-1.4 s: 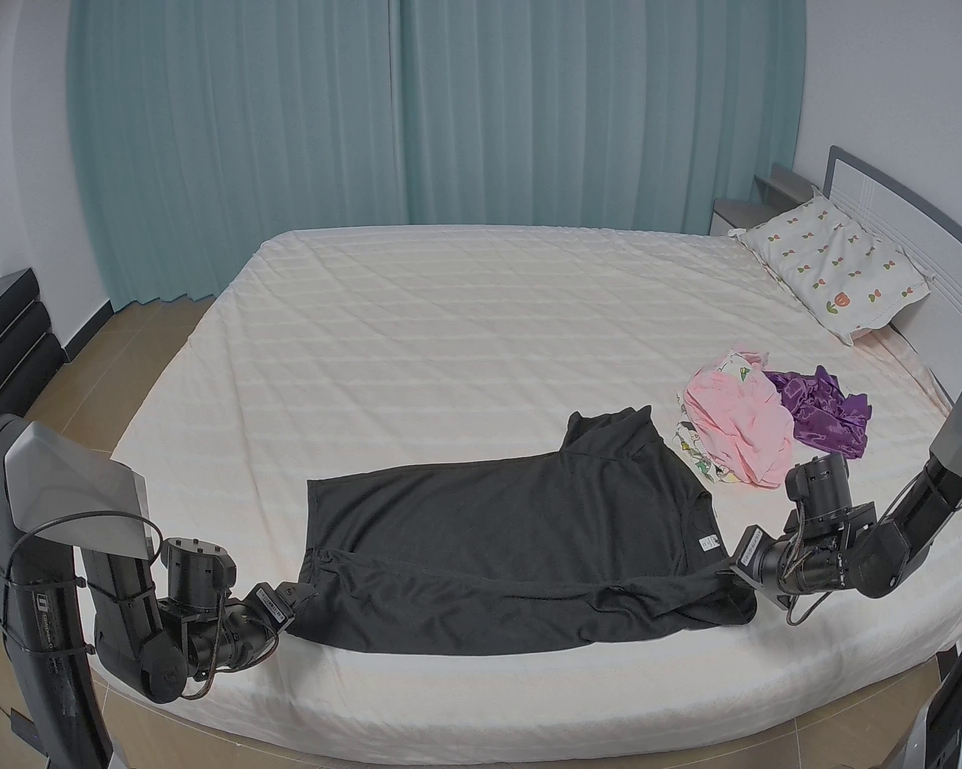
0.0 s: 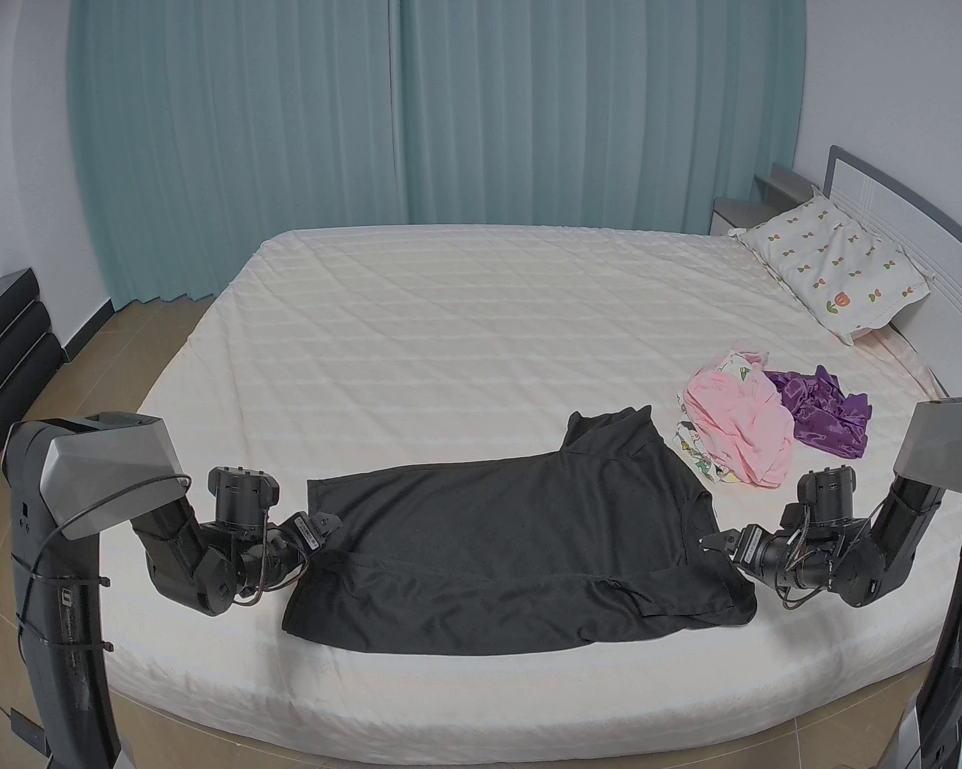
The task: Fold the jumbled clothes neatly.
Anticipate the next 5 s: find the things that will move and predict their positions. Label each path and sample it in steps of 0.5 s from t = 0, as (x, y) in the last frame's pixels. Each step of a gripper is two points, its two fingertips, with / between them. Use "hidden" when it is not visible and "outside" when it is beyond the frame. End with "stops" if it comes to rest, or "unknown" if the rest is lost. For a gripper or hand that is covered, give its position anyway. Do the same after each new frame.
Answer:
robot's left gripper: (292, 557)/(340, 524) (307, 558)/(311, 556) (302, 571)/(305, 570) (303, 567)/(306, 565) (303, 566)/(306, 564) (302, 565)/(305, 563) (303, 563)/(306, 561) (297, 567)/(315, 556) (273, 569)/(319, 532) (278, 573)/(311, 521) (280, 584)/(313, 532)
robot's right gripper: (704, 542)/(747, 569) (699, 536)/(741, 561) (697, 546)/(740, 567) (678, 558)/(722, 568) (699, 566)/(703, 567) (716, 547)/(718, 548) (721, 522)/(723, 523) (713, 532)/(717, 533) (703, 512)/(737, 539) (688, 535)/(726, 575) (668, 547)/(709, 584)

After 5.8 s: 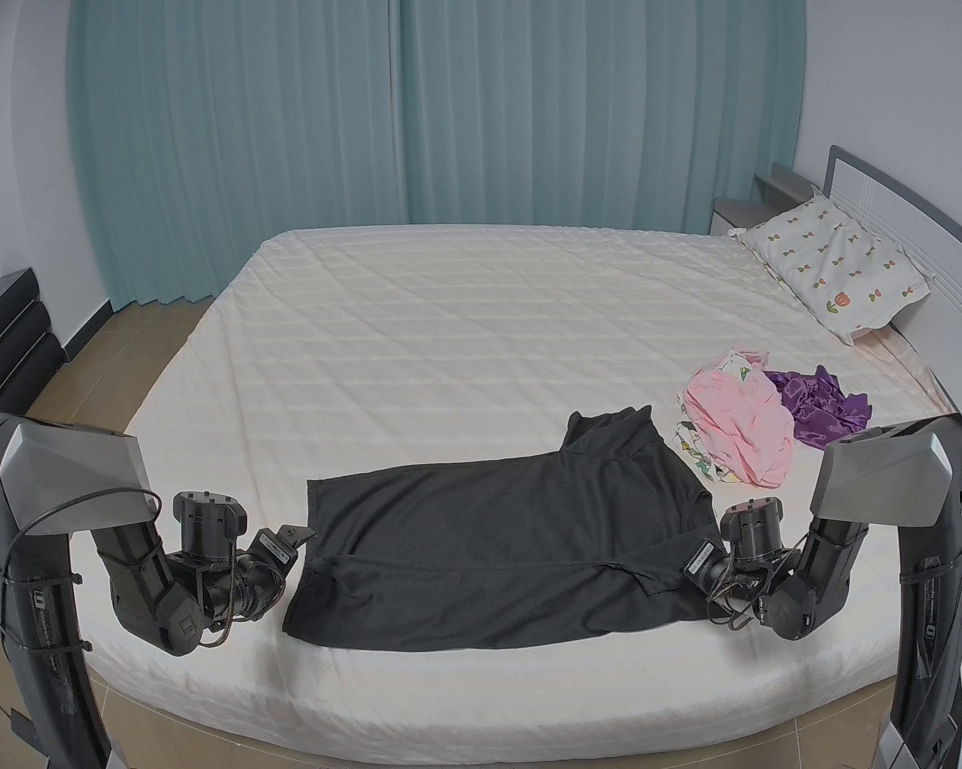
robot's left gripper: (280, 586)/(313, 534) (280, 588)/(313, 536) (280, 588)/(313, 537) (280, 589)/(313, 537) (280, 589)/(313, 537) (280, 589)/(313, 538) (280, 589)/(313, 538) (279, 584)/(312, 532) (296, 564)/(340, 523) (305, 567)/(357, 535) (314, 565)/(324, 560)
robot's right gripper: (693, 565)/(696, 567) (700, 554)/(703, 556) (710, 578)/(713, 580) (692, 579)/(742, 609) (687, 539)/(733, 571) (707, 545)/(719, 555) (716, 528)/(719, 530) (716, 522)/(718, 524) (710, 525)/(711, 528) stops

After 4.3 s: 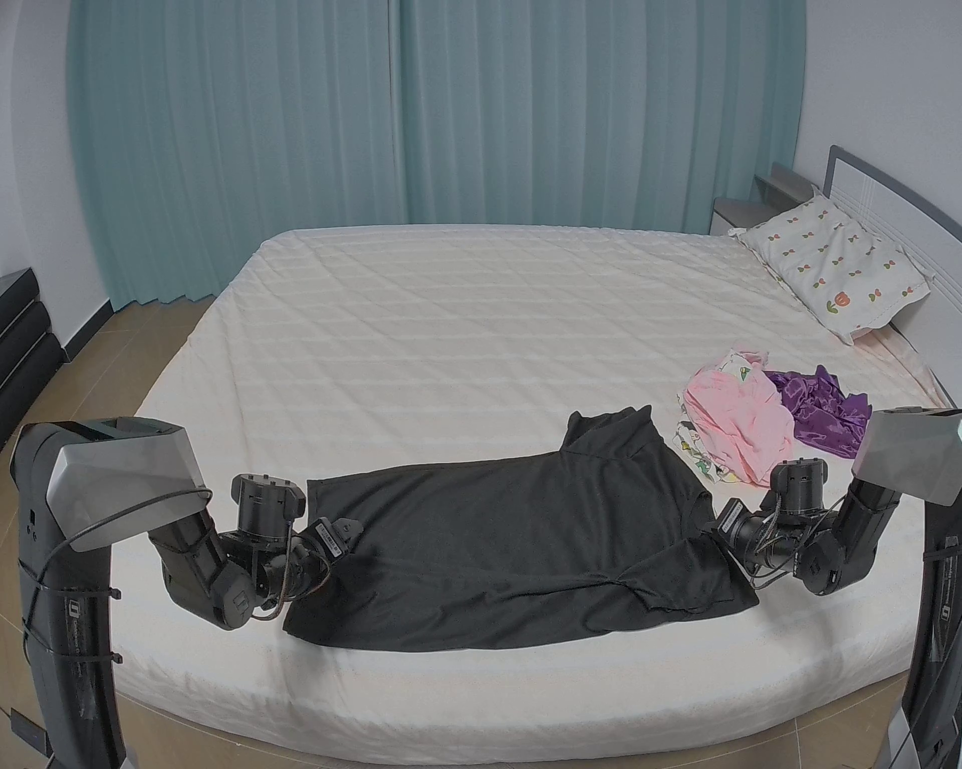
black T-shirt: (532, 547) (532, 546) (531, 546) (531, 545) (531, 545) (531, 545) (531, 545) (522, 560) (511, 578) (505, 587) (503, 590)
robot's left gripper: (309, 563)/(359, 528) (308, 573)/(356, 548) (303, 569)/(307, 568) (296, 576)/(299, 574) (297, 571)/(299, 569) (281, 580)/(322, 553) (271, 567)/(318, 529) (269, 565)/(316, 527) (271, 566)/(316, 526) (258, 544)/(304, 506) (261, 527)/(310, 508)
robot's right gripper: (705, 527)/(707, 529) (705, 527)/(707, 529) (705, 513)/(707, 515) (706, 495)/(707, 496) (702, 501)/(704, 503) (685, 495)/(711, 523) (698, 465)/(730, 502) (699, 460)/(731, 498) (696, 466)/(729, 503) (692, 472)/(725, 508) (687, 479)/(721, 515)

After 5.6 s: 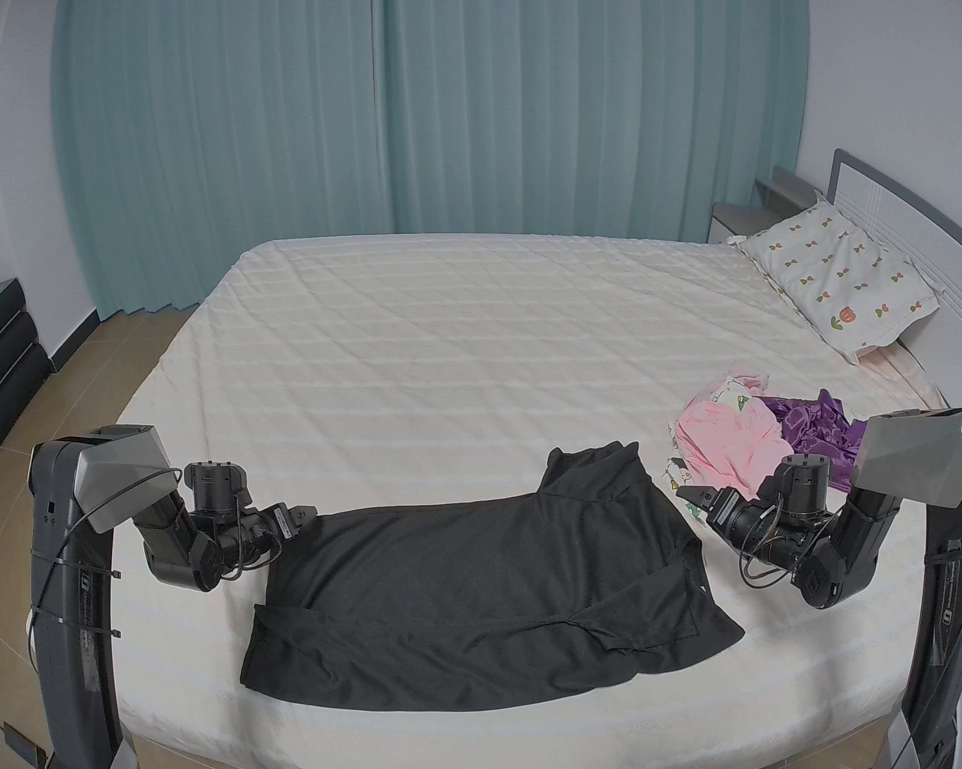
robot's left gripper: (270, 531)/(316, 511) (270, 530)/(316, 510) (285, 520)/(288, 519) (274, 510)/(277, 508) (272, 511)/(275, 509) (272, 514)/(275, 512) (269, 509)/(271, 507) (258, 500)/(261, 498) (251, 492)/(253, 490) (237, 495)/(240, 492) (239, 509)/(242, 507)
robot's right gripper: (680, 490)/(714, 525) (678, 492)/(712, 527) (672, 485)/(709, 516) (632, 471)/(680, 483) (619, 469)/(665, 473) (613, 473)/(642, 474) (635, 467)/(638, 467) (648, 448)/(651, 448) (647, 449)/(650, 449) (664, 453)/(667, 454) (660, 469)/(663, 470)

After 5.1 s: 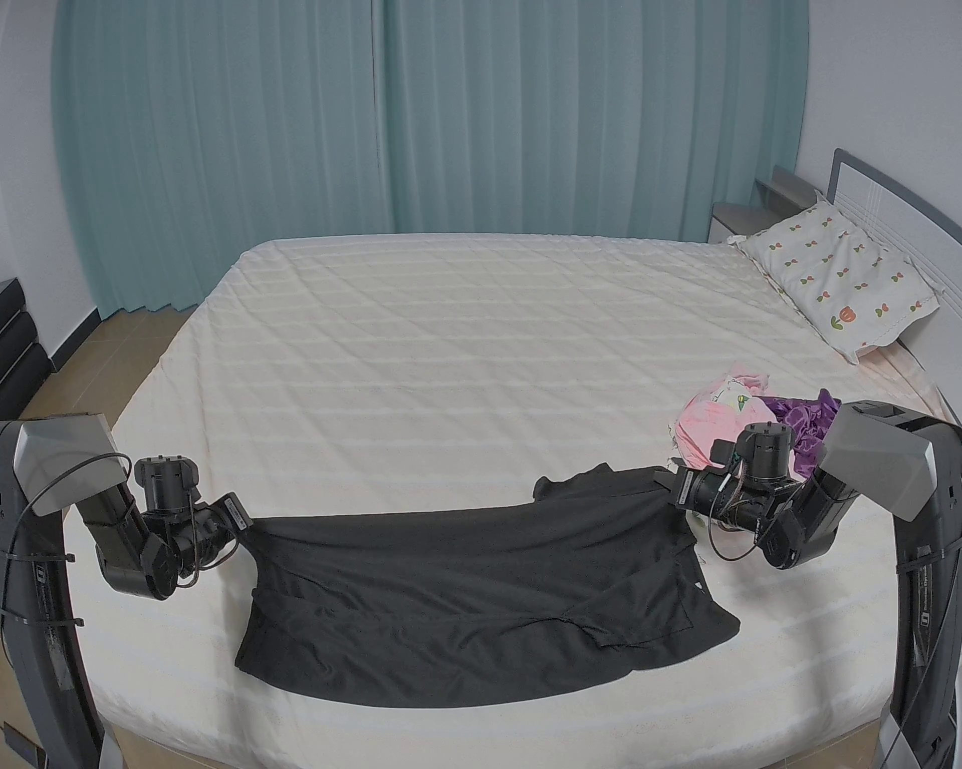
black T-shirt: (490, 595) (491, 614) (491, 617) (491, 617) (491, 617) (491, 607) (491, 583) (493, 571) stops
robot's left gripper: (239, 518)/(242, 516) (235, 563)/(239, 562) (226, 613)/(270, 609) (211, 605)/(255, 578) (243, 583)/(272, 535) (251, 589)/(280, 541) (245, 615)/(282, 573) (252, 622)/(295, 585) (261, 629)/(307, 593) (255, 629)/(290, 606) (256, 632)/(259, 630)
robot's right gripper: (660, 474)/(663, 475) (672, 531)/(675, 531) (657, 558)/(693, 553) (655, 507)/(696, 522) (640, 524)/(681, 544) (648, 530)/(689, 555) (646, 536)/(687, 561) (644, 539)/(685, 564) (643, 541)/(684, 565) (644, 541)/(685, 565) (661, 559)/(705, 583)

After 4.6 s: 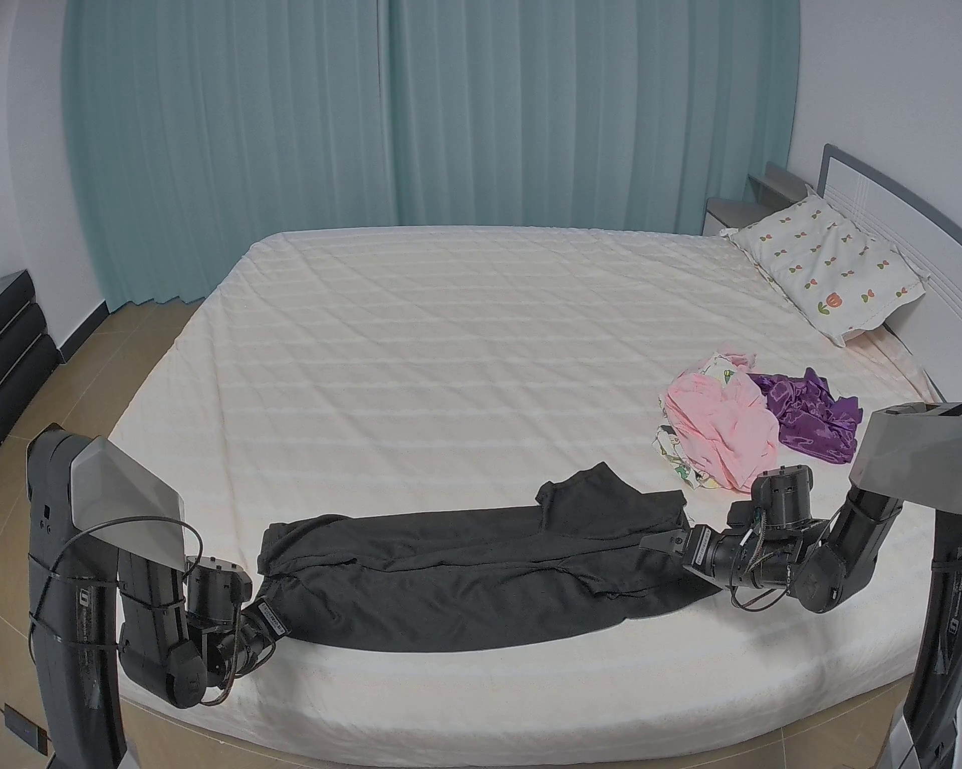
black T-shirt: (493, 571) (491, 569) (491, 571) (492, 572) (493, 574) (495, 585) (498, 600) stops
robot's left gripper: (262, 624)/(276, 615) (255, 635)/(258, 634) (255, 634)/(258, 632) (256, 634)/(259, 632) (255, 637)/(257, 635) (247, 651)/(250, 650) (239, 669)/(266, 656) (208, 635)/(256, 602) (223, 561)/(267, 524) (254, 555)/(300, 526) (264, 555)/(306, 532)
robot's right gripper: (644, 541)/(686, 565) (668, 565)/(713, 590) (676, 574)/(724, 598) (680, 565)/(727, 590) (711, 592)/(714, 594) (725, 616)/(729, 618) (713, 634)/(752, 645) (716, 583)/(766, 607) (700, 561)/(746, 594) (689, 566)/(734, 599) (687, 568)/(732, 601)

